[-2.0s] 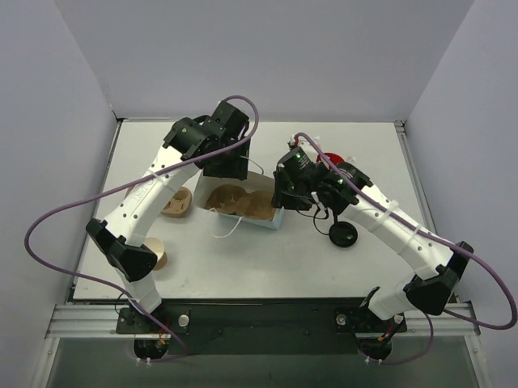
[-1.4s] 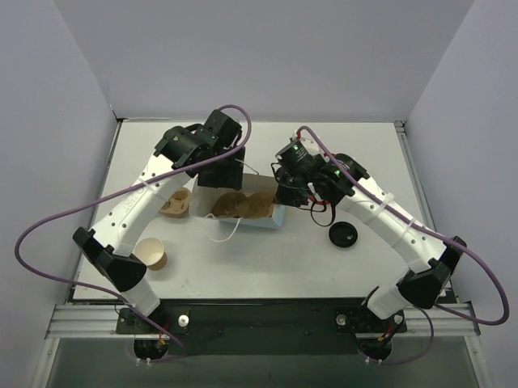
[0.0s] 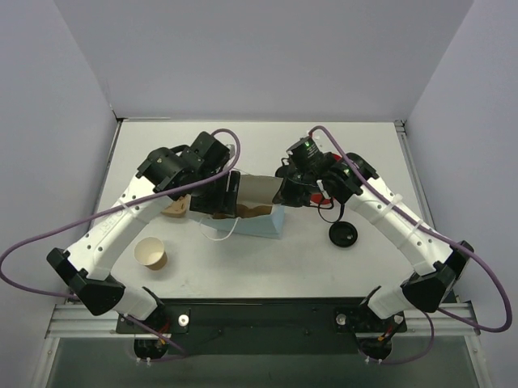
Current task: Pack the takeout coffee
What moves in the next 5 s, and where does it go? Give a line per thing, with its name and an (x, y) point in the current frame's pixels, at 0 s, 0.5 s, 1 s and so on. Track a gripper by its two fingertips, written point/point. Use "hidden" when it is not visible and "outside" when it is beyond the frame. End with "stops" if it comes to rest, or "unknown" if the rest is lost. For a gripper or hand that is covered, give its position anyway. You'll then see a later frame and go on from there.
light blue paper bag: (241, 207) (245, 207) (250, 212) (251, 214) (250, 217) (249, 221) (251, 227) (251, 228) (246, 232) (242, 235) (244, 230)
brown cardboard cup carrier: (243, 214) (245, 220) hidden hidden hidden hidden hidden hidden hidden (243, 227) (244, 229)
robot's left gripper: (213, 213)/(236, 215) (209, 195)/(232, 194) (194, 189)/(217, 187) (190, 189)/(213, 189) (212, 193)/(213, 193) (207, 211)/(207, 211) (201, 213)/(214, 211) (208, 213)/(208, 213) (204, 211)/(204, 211) (206, 212)/(206, 212) (202, 216)/(202, 216)
robot's right gripper: (275, 201)/(275, 201) (278, 208)/(278, 208) (281, 218)/(290, 221) (290, 215)/(293, 216) (292, 213)/(294, 213) (297, 213)/(297, 213) (294, 210)/(301, 211) (293, 192)/(307, 194) (303, 138)/(323, 139) (297, 159)/(315, 156) (278, 164)/(295, 159)

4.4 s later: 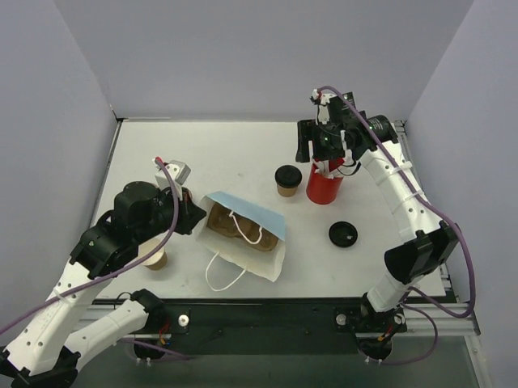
light blue paper bag: (242, 235) (244, 231) (241, 223) (240, 222) (234, 221) (265, 230) (272, 222) (266, 222) (266, 222) (266, 222) (262, 210)
brown cardboard cup carrier: (243, 226) (244, 229) hidden hidden (239, 237) (261, 233) (262, 225) (265, 234) (265, 234) (265, 234) (264, 220)
robot's left gripper: (205, 212)/(205, 212) (206, 215)/(206, 215) (194, 227)/(207, 224) (190, 199)/(206, 198) (179, 193)/(196, 194) (171, 186)/(191, 187) (186, 194)/(205, 196) (195, 189)/(214, 191) (214, 169)/(233, 172) (225, 174)/(239, 178) (230, 180)/(230, 180)
robot's right gripper: (298, 159)/(316, 156) (278, 165)/(295, 160) (290, 157)/(311, 158) (280, 198)/(297, 210) (272, 208)/(274, 209) (275, 184)/(275, 184) (250, 190)/(256, 187) (256, 174)/(274, 169) (302, 177)/(321, 181) (304, 203)/(320, 207) (306, 192)/(306, 192)

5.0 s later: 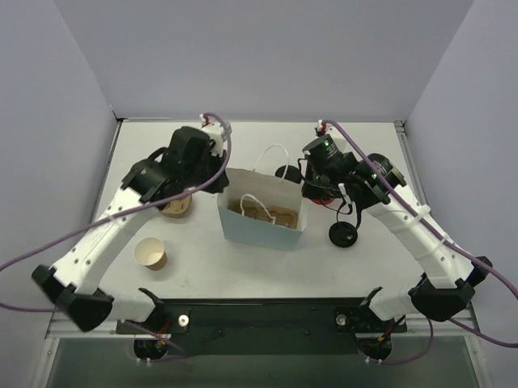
light blue paper bag: (262, 209) (251, 218) (246, 222) (244, 224) (241, 225) (238, 226) (237, 227) stops
brown cardboard cup carrier: (264, 220) (251, 223) (245, 223) (243, 223) (240, 226) (237, 229) stops
robot's left gripper: (227, 182)/(227, 182) (208, 211)/(208, 211) (203, 208)/(203, 208) (204, 213)/(204, 213) (198, 218)/(198, 218) (195, 223)/(195, 223) stops
robot's right gripper: (304, 190)/(304, 190) (280, 176)/(296, 176) (289, 144)/(310, 141) (273, 157)/(294, 150) (274, 167)/(294, 156) (278, 171)/(297, 160) (276, 180)/(295, 169) (276, 180)/(294, 170) (271, 181)/(289, 171) (274, 174)/(295, 164) (273, 177)/(293, 167)

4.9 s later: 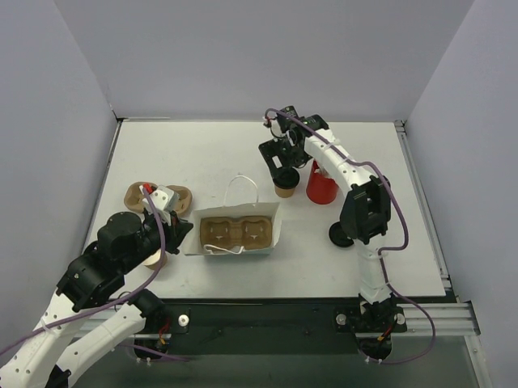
light blue paper bag: (235, 230) (235, 230) (236, 228) (241, 230) (247, 231) (250, 232) stops
brown cardboard cup carrier: (236, 233) (236, 233) (236, 233) (242, 231) (249, 228) (252, 227) hidden hidden hidden hidden hidden
coffee cup with black lid: (285, 182) (285, 182) (283, 172) (268, 188) (253, 204) (247, 217) hidden hidden hidden hidden hidden
robot's left gripper: (192, 223)/(192, 223) (192, 223)/(192, 223) (193, 223)/(193, 223) (199, 219)/(199, 219) (208, 213)/(208, 213) (212, 214)/(212, 214) (217, 222)/(217, 222) (215, 220)/(215, 220) (216, 230)/(216, 230) stops
robot's right gripper: (273, 176)/(294, 166) (276, 177)/(292, 170) (274, 166)/(291, 160) (273, 142)/(293, 130) (253, 202)/(266, 177) (253, 237)/(260, 210) (251, 239)/(253, 214) (257, 241)/(258, 217) (263, 240)/(264, 217) (260, 238)/(261, 216) (259, 237)/(260, 215)

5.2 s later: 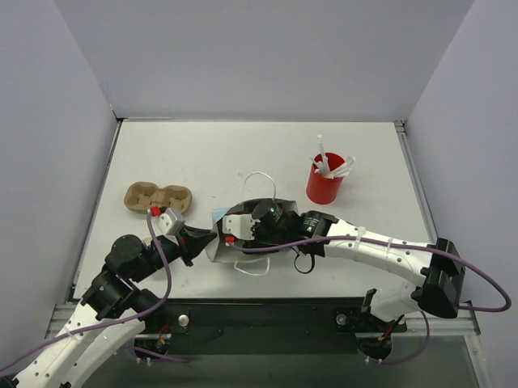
robot's right gripper: (260, 235)/(261, 213) (271, 236)/(270, 214) (270, 234)/(269, 213) (268, 233)/(266, 212) (267, 230)/(266, 209) (268, 229)/(268, 208) (269, 227)/(269, 207) (269, 226)/(269, 206) (268, 226)/(269, 203) (268, 231)/(269, 202) (268, 234)/(271, 203)

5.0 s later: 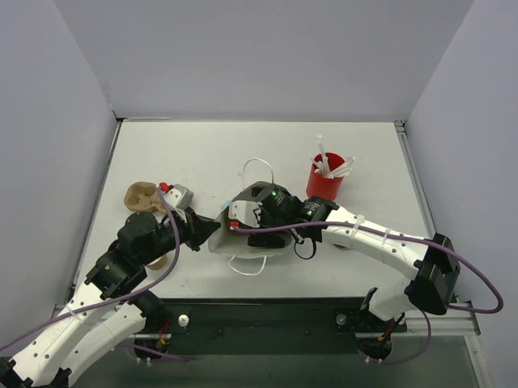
coffee cup with black lid: hidden hidden hidden hidden hidden hidden hidden (270, 231) (269, 228) hidden (263, 220)
robot's left gripper: (220, 223)/(220, 223) (219, 223)/(219, 223) (219, 223)/(219, 223) (218, 223)/(218, 223) (216, 230)/(216, 230) (218, 231)/(218, 231) (217, 231)/(217, 231) (218, 224)/(218, 224) (215, 215)/(221, 218) (207, 197)/(221, 204) (195, 173)/(223, 187)
robot's right gripper: (268, 234)/(271, 203) (265, 236)/(268, 207) (263, 234)/(267, 205) (265, 230)/(268, 209) (266, 232)/(269, 211) (268, 234)/(271, 215) (266, 240)/(269, 217) (261, 230)/(266, 211) (257, 212)/(264, 197) (258, 197)/(267, 184) (293, 146)/(308, 139)

